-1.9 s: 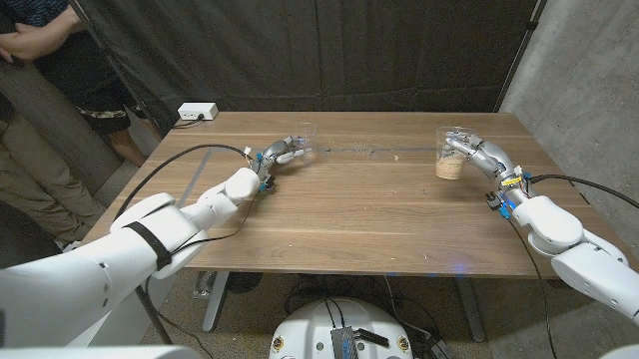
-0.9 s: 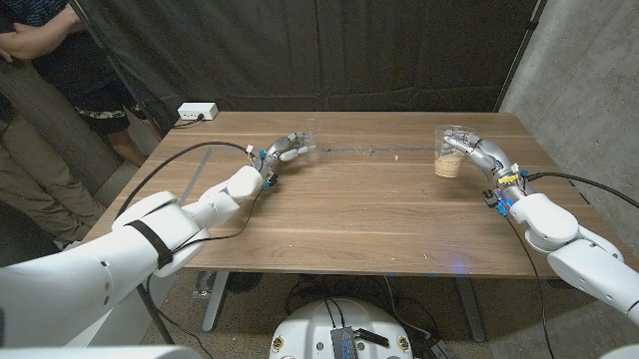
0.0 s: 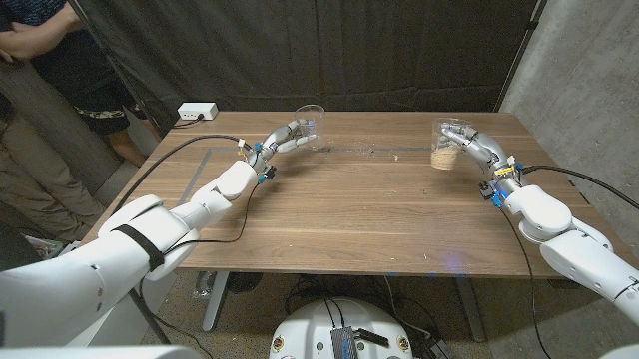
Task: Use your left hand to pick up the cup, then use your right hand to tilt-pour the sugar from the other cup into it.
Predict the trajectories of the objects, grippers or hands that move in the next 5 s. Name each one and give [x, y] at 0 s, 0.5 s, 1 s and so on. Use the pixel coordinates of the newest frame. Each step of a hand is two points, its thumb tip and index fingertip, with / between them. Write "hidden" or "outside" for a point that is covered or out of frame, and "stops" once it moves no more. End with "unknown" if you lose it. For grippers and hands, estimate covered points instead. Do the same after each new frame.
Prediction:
clear plastic cup: [448, 144] [446, 137] [447, 132] [446, 130] [445, 128] [443, 127] [441, 125] [443, 122] [447, 115] [450, 106] [452, 88]
light brown sugar: [444, 158] [442, 151] [443, 146] [442, 144] [441, 142] [439, 141] [437, 139] [439, 136] [443, 130] [446, 122] [448, 105]
right robot hand: [442, 131]/[441, 125] [441, 124]/[440, 119] [442, 119]/[441, 115] [441, 118]/[441, 113] [441, 117]/[440, 111] [439, 115]/[439, 109] [438, 113]/[438, 107] [438, 110]/[438, 104] [441, 103]/[440, 97] [444, 94]/[443, 88] [445, 77]/[443, 69]

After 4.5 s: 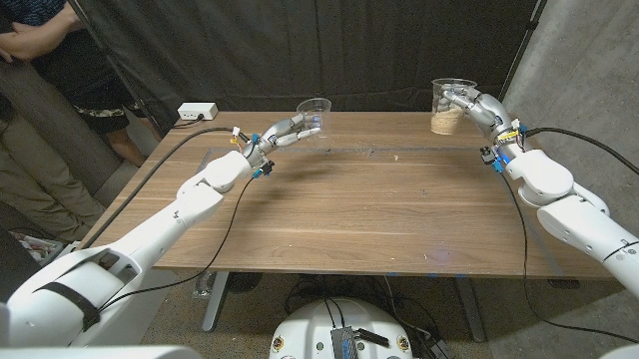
clear plastic cup: [316, 122] [316, 123] [318, 123] [319, 123] [319, 124] [320, 125] [321, 127] [322, 129] stops
clear plastic cup: [450, 106] [452, 88] [447, 78] [442, 69] [436, 61] [426, 56] [416, 55] [406, 59] [393, 66] [385, 74] [378, 83]
light brown sugar: [446, 122] [448, 105] [445, 95] [441, 86] [437, 78] [429, 74] [421, 73] [411, 77] [401, 83] [393, 91] [387, 99]
left robot hand: [321, 130]/[315, 117] [321, 131]/[316, 119] [323, 131]/[318, 119] [324, 131]/[319, 119] [324, 132]/[319, 120] [325, 132]/[320, 120] [326, 134]/[322, 122] [326, 137]/[323, 123] stops
right robot hand: [444, 94]/[443, 88] [445, 77]/[443, 69] [440, 67]/[438, 60] [434, 57]/[432, 51] [427, 48]/[425, 43] [415, 44]/[414, 39] [404, 46]/[403, 39] [393, 50]/[393, 44] [380, 59]/[381, 52] [371, 68]/[372, 61] [364, 79]/[364, 71]

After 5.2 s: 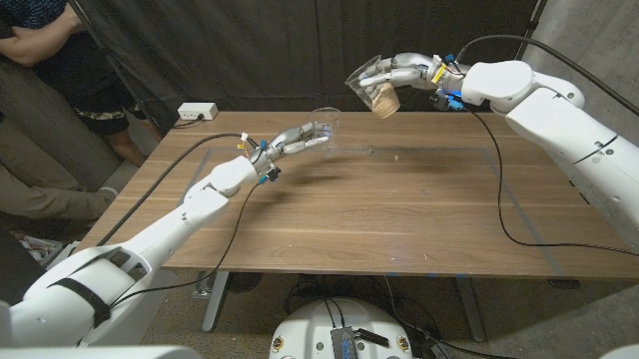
clear plastic cup: [324, 131] [326, 131] [327, 132] [330, 133] [333, 134] [335, 136] [337, 137] [338, 138] [338, 140] stops
clear plastic cup: [374, 87] [370, 92] [368, 95] [367, 99] [369, 102] [370, 107] [371, 111] stops
light brown sugar: [384, 102] [381, 106] [379, 108] [378, 111] [379, 113] [379, 116] [379, 119] stops
left robot hand: [329, 139]/[326, 126] [329, 139]/[326, 125] [330, 139]/[329, 126] [333, 141]/[332, 127] [336, 141]/[334, 127] [337, 143]/[335, 129] [337, 144]/[336, 130] [337, 145]/[336, 131] [337, 147]/[336, 133] stops
right robot hand: [360, 84]/[360, 76] [355, 90]/[356, 82] [353, 94]/[354, 86] [352, 100]/[352, 92] [353, 105]/[353, 97] [354, 111]/[354, 102] [354, 117]/[354, 107] [355, 121]/[353, 111] stops

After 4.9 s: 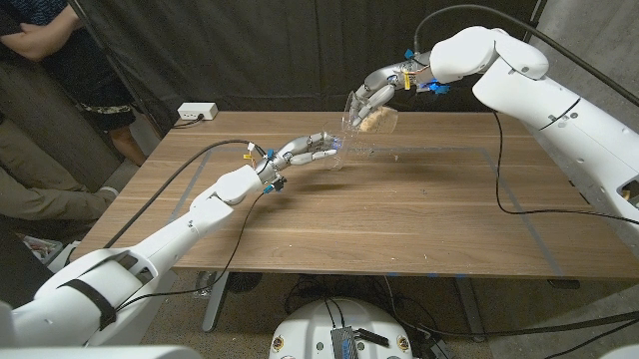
light brown sugar: [376, 120] [375, 121] [376, 121] [377, 119] [378, 117] [378, 116] [376, 117] [374, 118] [371, 120] [362, 129] [357, 137]

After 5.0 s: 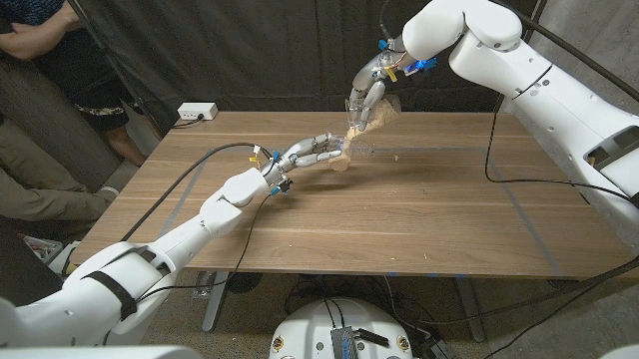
clear plastic cup: [372, 113] [372, 114] [373, 114] [373, 114] [374, 113] [375, 108] [377, 102] [379, 97] [384, 90] [389, 85] [396, 80]
light brown sugar: [357, 137] [348, 146] [341, 158] [340, 159] [340, 159] [340, 158] [340, 158] [340, 158] stops
right robot hand: [361, 130]/[354, 121] [362, 131]/[355, 122] [363, 131]/[355, 122] [363, 131]/[355, 122] [364, 130]/[356, 121] [364, 124]/[357, 116] [364, 118]/[358, 109] [364, 111]/[360, 102] [368, 103]/[364, 94] [372, 96]/[370, 87] [378, 89]/[377, 80]

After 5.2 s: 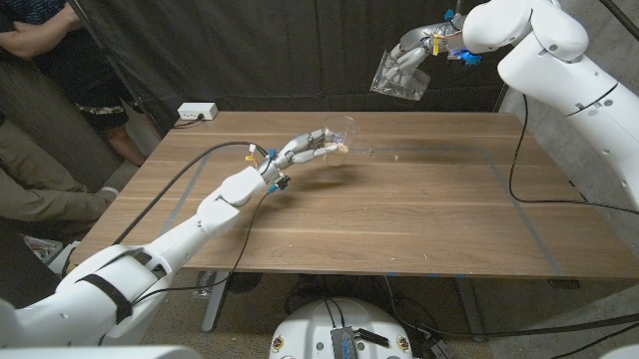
clear plastic cup: [337, 139] [337, 137] [337, 136] [336, 135] [335, 133] [332, 130] [329, 128] [326, 125] [325, 124] [322, 122] [319, 121]
clear plastic cup: [398, 78] [404, 76] [410, 74] [416, 74] [423, 77] [427, 81] [430, 85] [433, 90] [435, 96] [434, 102] [433, 107]
light brown sugar: [335, 154] [335, 152] [335, 151] [334, 150] [333, 148] [331, 146] [329, 144] [326, 141] [325, 140] [323, 138] [321, 137]
left robot hand: [337, 147]/[335, 133] [337, 146]/[335, 132] [337, 145]/[335, 131] [335, 144]/[333, 129] [334, 142]/[332, 127] [331, 140]/[329, 125] [329, 139]/[326, 124] [326, 137]/[323, 121] [325, 136]/[322, 120] [322, 134]/[319, 118] [319, 132]/[316, 117]
right robot hand: [380, 86]/[380, 77] [386, 82]/[387, 73] [392, 77]/[394, 69] [398, 76]/[401, 68] [404, 76]/[408, 69] [408, 78]/[412, 71] [412, 81]/[416, 75] [416, 84]/[419, 78] [420, 87]/[423, 81] [422, 91]/[425, 86] [422, 95]/[426, 90]

